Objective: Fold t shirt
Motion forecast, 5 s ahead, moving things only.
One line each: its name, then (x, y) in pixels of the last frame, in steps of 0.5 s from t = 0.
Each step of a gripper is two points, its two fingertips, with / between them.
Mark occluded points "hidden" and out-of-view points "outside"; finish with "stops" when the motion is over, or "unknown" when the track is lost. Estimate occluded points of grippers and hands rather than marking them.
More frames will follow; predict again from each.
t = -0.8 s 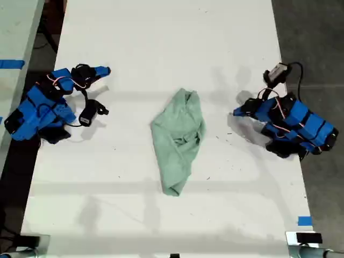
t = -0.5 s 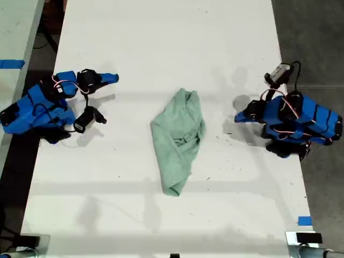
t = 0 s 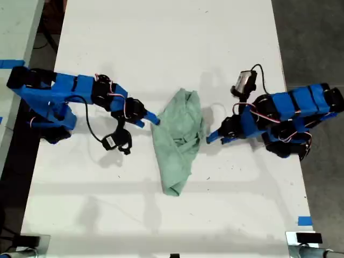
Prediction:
light green cloth: (177, 139) (176, 139) (175, 139) (176, 139) (177, 141) (181, 141) (183, 140) stops
robot's left gripper: (153, 124)/(162, 122) (165, 176)/(176, 177) (164, 184)/(171, 185) (166, 185)/(166, 185) (168, 186)/(168, 186) (166, 164)/(166, 164) (172, 87)/(175, 87) (152, 66)/(152, 66) (118, 82)/(119, 82) (118, 98)/(119, 97) (120, 103)/(121, 102)
robot's right gripper: (221, 141)/(212, 139) (202, 162)/(189, 162) (197, 171)/(185, 172) (192, 178)/(182, 179) (184, 184)/(183, 184) (186, 174)/(186, 174) (216, 99)/(207, 94) (231, 105)/(229, 105) (231, 125)/(223, 122) (234, 120)/(226, 119) (234, 120)/(230, 121)

